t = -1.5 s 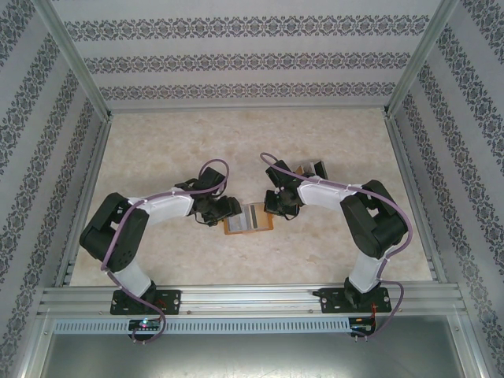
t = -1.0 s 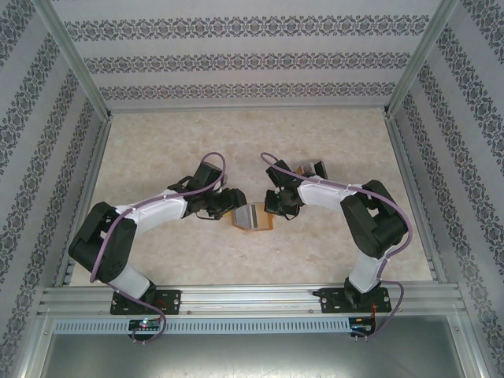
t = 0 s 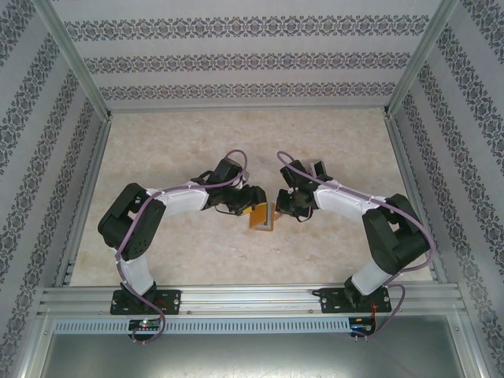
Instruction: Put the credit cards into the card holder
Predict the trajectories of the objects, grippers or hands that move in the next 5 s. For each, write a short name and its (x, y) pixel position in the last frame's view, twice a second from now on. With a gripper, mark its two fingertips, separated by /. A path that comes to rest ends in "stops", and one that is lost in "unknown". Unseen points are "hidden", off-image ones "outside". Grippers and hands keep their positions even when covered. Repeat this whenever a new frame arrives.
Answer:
robot's left gripper: (255, 209)/(266, 202) (255, 207)/(267, 201) (256, 207)/(267, 202) (255, 209)/(267, 203) (256, 207)/(266, 203) (245, 193)/(260, 190) (241, 212)/(251, 209) (245, 216)/(256, 213) stops
robot's right gripper: (280, 210)/(285, 211) (283, 211)/(286, 212) (283, 214)/(287, 215) (284, 213)/(286, 214) (285, 214)/(285, 214) (285, 214)/(285, 214) (285, 214)/(285, 214) (282, 212)/(282, 212) (281, 210)/(281, 210) (276, 206)/(277, 206) (268, 209)/(268, 209)

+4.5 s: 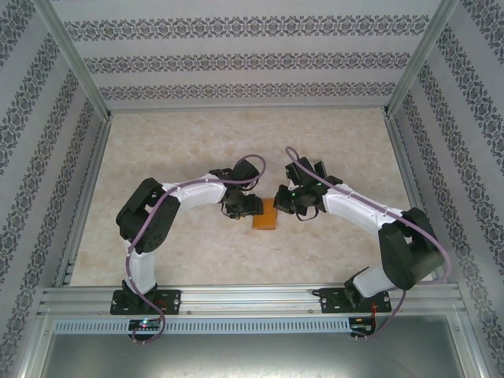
orange card holder: (265, 214) (265, 214) (265, 214) (265, 215) (264, 215) (257, 228) (262, 236) (265, 242) stops
robot's left gripper: (245, 216)/(259, 215) (245, 216)/(259, 215) (245, 216)/(258, 215) (245, 216)/(258, 215) (245, 216)/(258, 215) (236, 219)/(251, 219) (209, 199)/(230, 196) (168, 183)/(197, 178) (132, 179)/(161, 174) (144, 180)/(171, 178) (143, 180)/(170, 178)
robot's right gripper: (276, 206)/(276, 206) (268, 209)/(268, 209) (267, 210)/(267, 210) (267, 211)/(267, 211) (266, 212)/(266, 212) (258, 228)/(258, 228) (270, 205)/(288, 209) (328, 185)/(352, 187) (334, 181)/(357, 182) (335, 176)/(357, 178) (339, 175)/(366, 180)

